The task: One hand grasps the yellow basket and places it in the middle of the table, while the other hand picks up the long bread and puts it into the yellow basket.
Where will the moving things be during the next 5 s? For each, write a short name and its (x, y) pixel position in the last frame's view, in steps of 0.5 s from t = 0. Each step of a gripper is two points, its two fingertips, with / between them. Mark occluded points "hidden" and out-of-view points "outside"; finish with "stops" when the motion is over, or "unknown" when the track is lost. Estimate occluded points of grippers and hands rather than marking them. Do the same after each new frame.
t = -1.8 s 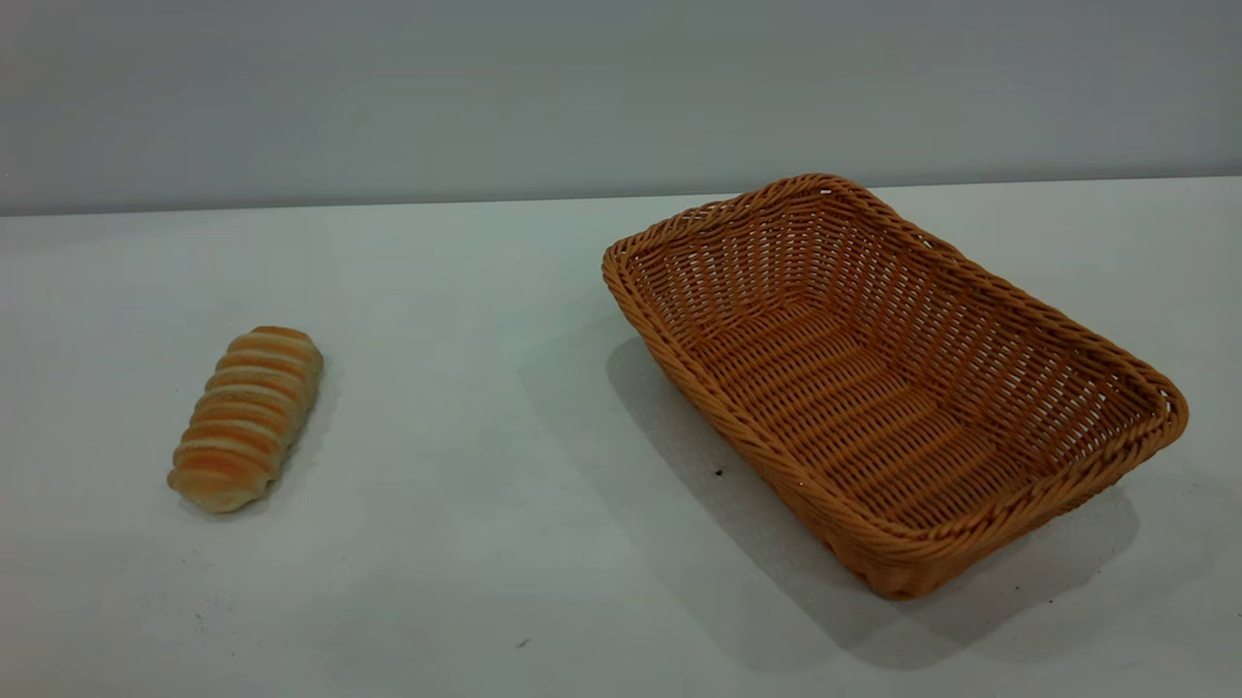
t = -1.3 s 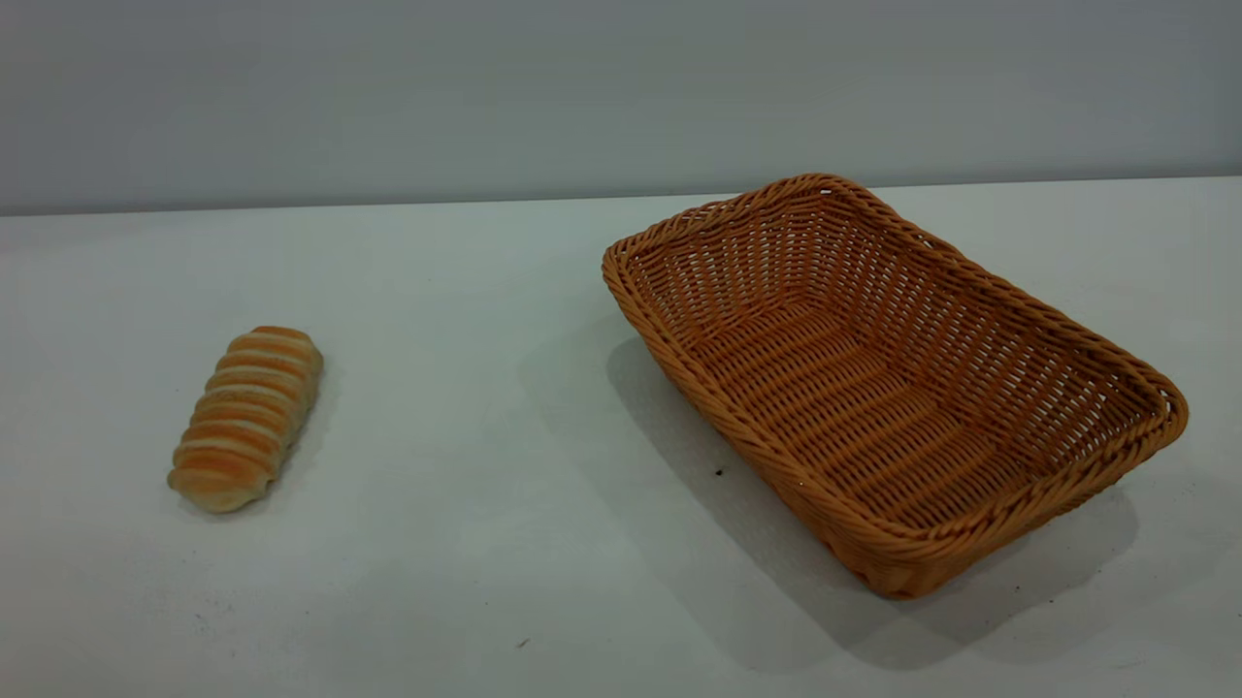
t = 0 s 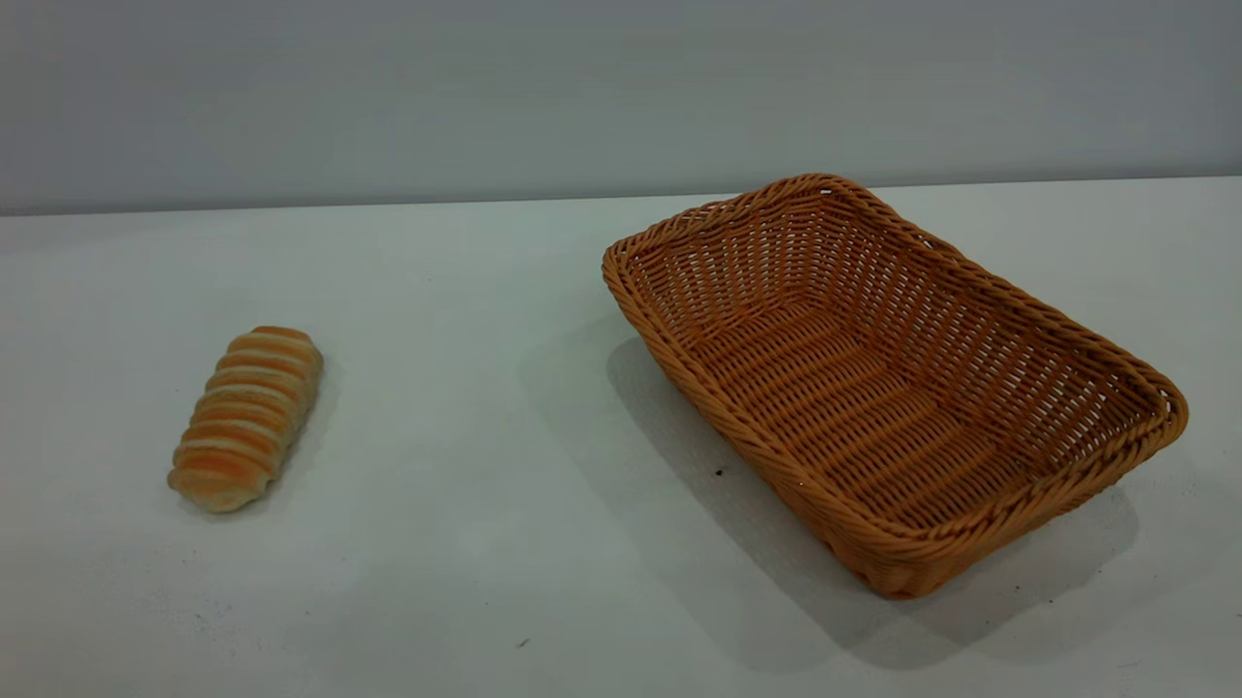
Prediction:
woven wicker basket: (893, 382) (893, 382) (893, 382) (893, 382) (893, 382) (893, 382) (893, 382) (893, 382) (880, 382) (839, 383) (792, 390)
robot's right gripper: outside outside outside (1234, 226)/outside (1154, 351)/outside (1119, 418)/(1211, 473) (1074, 440)/(1158, 497) (1029, 470)/(1101, 529) (982, 498)/(1037, 549) (980, 503)/(1011, 531) (973, 496)/(1006, 517)

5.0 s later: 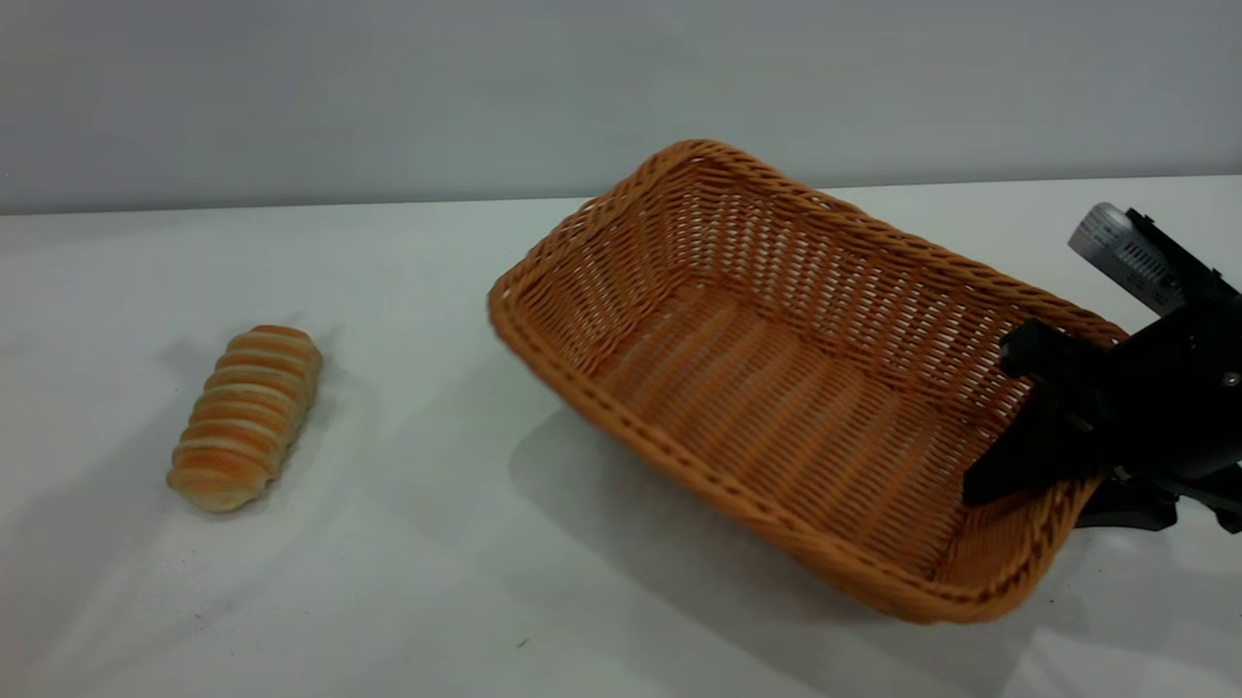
woven wicker basket: (801, 384) (678, 462) (598, 473) (519, 497) stops
robot's left gripper: outside outside outside outside outside outside outside outside outside (109, 40)/(160, 46) (132, 247)/(179, 250)
robot's right gripper: (972, 492)/(1004, 514) (901, 512)/(938, 520) (825, 512)/(861, 518) (750, 528)/(784, 530) (752, 535)/(814, 535) (793, 433)/(871, 433) (945, 124)/(1024, 118) outside outside outside outside

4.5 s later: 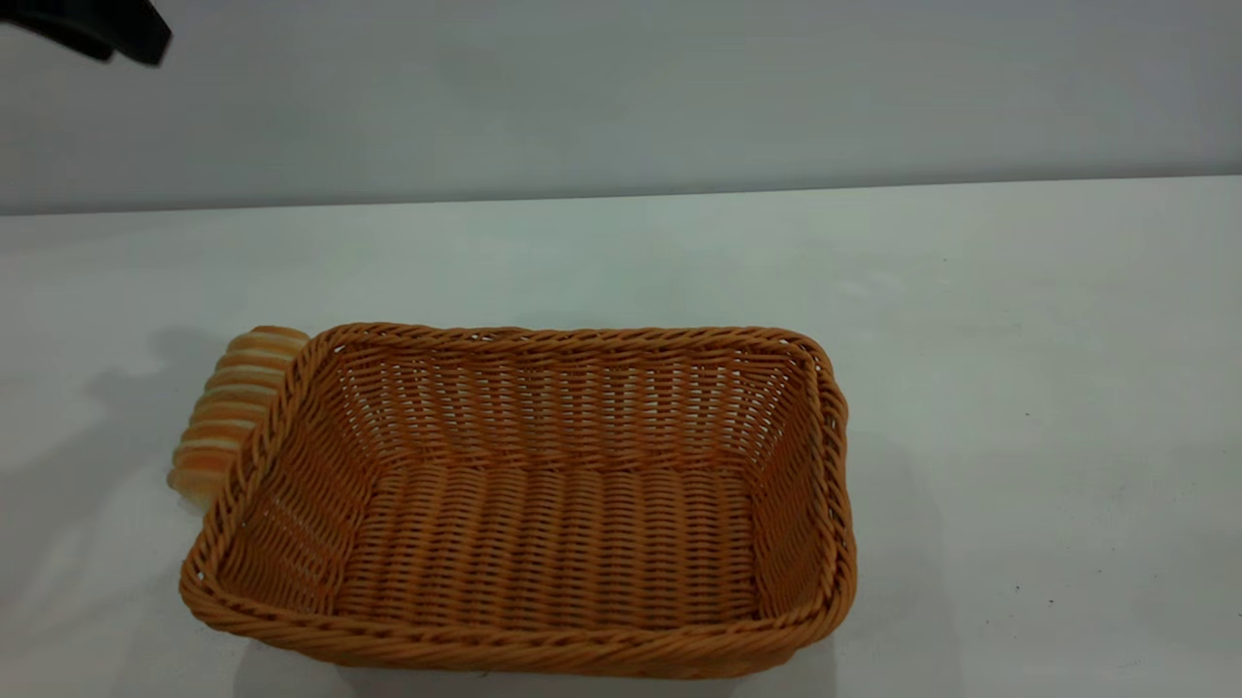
long ridged bread: (246, 419) (246, 419) (246, 419) (246, 419) (246, 418) (236, 389) (245, 260) (395, 156) (466, 267) (505, 380) (549, 437)
robot's left gripper: (111, 45)/(161, 51) (132, 252)/(179, 255) (166, 325)/(211, 326) (210, 349)/(251, 347) (232, 384)/(270, 381) (241, 353)/(245, 353) (197, 179)/(200, 179) (423, 14)/(424, 16) (532, 200)/(531, 203) (599, 352)/(598, 355) (624, 398)/(623, 402)

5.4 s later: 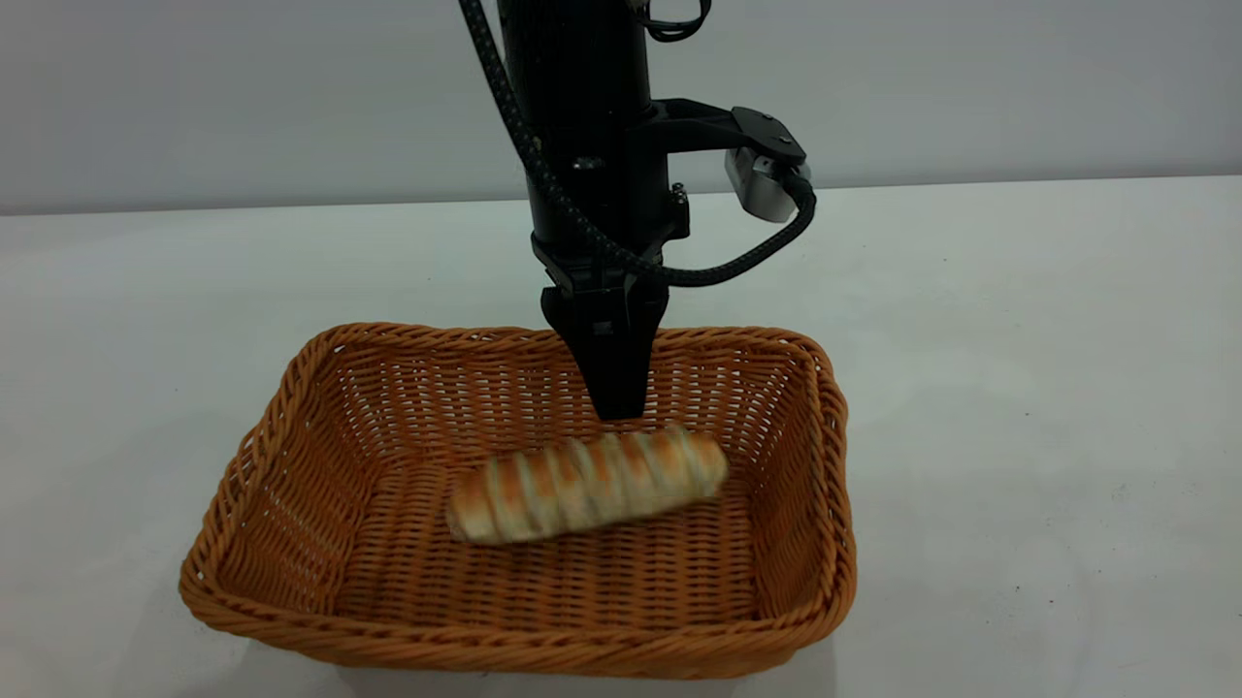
long ridged bread: (588, 487) (590, 498) (593, 509) stops
robot's left gripper: (622, 388)/(622, 418) (640, 181)/(661, 218) outside outside outside outside outside outside outside outside outside

